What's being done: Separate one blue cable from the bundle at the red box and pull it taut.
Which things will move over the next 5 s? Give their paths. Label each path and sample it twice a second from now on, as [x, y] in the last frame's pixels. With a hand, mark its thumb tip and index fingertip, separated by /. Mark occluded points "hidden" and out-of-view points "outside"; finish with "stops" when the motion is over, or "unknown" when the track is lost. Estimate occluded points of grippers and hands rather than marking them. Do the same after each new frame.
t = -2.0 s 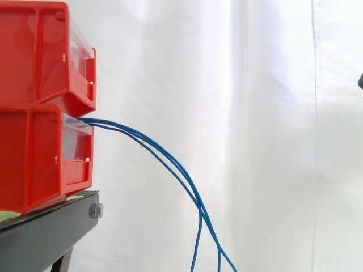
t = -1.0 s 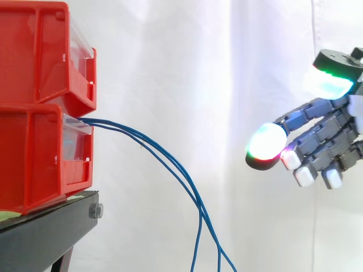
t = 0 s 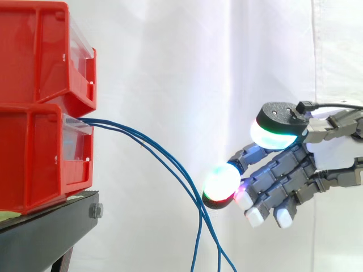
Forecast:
blue cable: [175, 176] [175, 176] [175, 176] [174, 177] [170, 178] [168, 177] [184, 172] [200, 161] [216, 150] [220, 148] [217, 148]
blue cable: [178, 164] [178, 164] [178, 164] [178, 164] [177, 164] [176, 164] [175, 163] [187, 155] [198, 146] [202, 144] [201, 144]
blue cable: [174, 163] [174, 163] [174, 163] [173, 163] [170, 163] [172, 160] [171, 160] [181, 150] [190, 140] [193, 138] [192, 138]
five-fingered robot hand: [267, 139]/[220, 184] [246, 165]/[198, 210] [227, 164]/[173, 213] [230, 151]/[167, 211] [227, 144]/[158, 212] [216, 126]/[145, 193] [211, 104]/[141, 171] [205, 92]/[143, 154] [198, 81]/[146, 137] [195, 85]/[154, 134] [192, 106]/[160, 135]

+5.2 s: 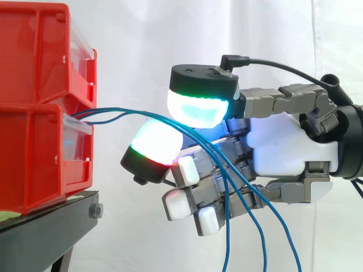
blue cable: [216, 147] [228, 137] [231, 132] [230, 133] [229, 134] [229, 134] [228, 135] [223, 144] [220, 149] [220, 145] [220, 142]
blue cable: [202, 144] [213, 132] [218, 125] [218, 126] [216, 126] [217, 127] [217, 128] [209, 135] [205, 140] stops
blue cable: [192, 137] [203, 126] [209, 121] [208, 125] [208, 133] [202, 141] [190, 148] [183, 152] stops
five-fingered robot hand: [190, 116]/[161, 135] [197, 108]/[176, 127] [200, 105]/[184, 123] [203, 102]/[184, 124] [208, 98]/[185, 127] [204, 98]/[186, 127] [192, 97]/[187, 129] [191, 107]/[189, 140] [194, 124]/[189, 147] [196, 116]/[188, 143] [195, 103]/[185, 138]

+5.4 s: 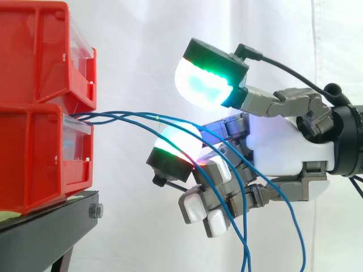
blue cable: [221, 139] [227, 136] [226, 129] [226, 128] [222, 134] [230, 132] [235, 140] [233, 141] [232, 142] [229, 144] [226, 140]
blue cable: [203, 141] [202, 142] [198, 144] [196, 145] [199, 144] [219, 130] [201, 145] [199, 147] [197, 149] stops
blue cable: [183, 153] [185, 153] [179, 154] [178, 155] [180, 155] [198, 148] [187, 152] [185, 153] [182, 155] [180, 156] [179, 155]
five-fingered robot hand: [195, 93]/[184, 135] [206, 124]/[181, 127] [197, 79]/[178, 123] [185, 99]/[179, 119] [189, 106]/[182, 125] [194, 107]/[191, 126] [198, 116]/[194, 134] [200, 119]/[198, 138] [203, 123]/[201, 141] [206, 127]/[205, 146] [209, 126]/[208, 144]

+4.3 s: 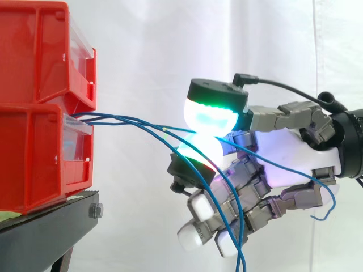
blue cable: [231, 143] [226, 145] [227, 130] [228, 134] [238, 138] [234, 111] [226, 96] [225, 102] [224, 108] stops
five-fingered robot hand: [204, 125]/[203, 144] [210, 131]/[209, 150] [208, 116]/[206, 134] [210, 121]/[210, 139] [212, 123]/[212, 142] [258, 96]/[256, 114] [293, 83]/[290, 101] [301, 92]/[296, 110] [309, 101]/[303, 118] [312, 104]/[306, 122] [312, 104]/[306, 122]

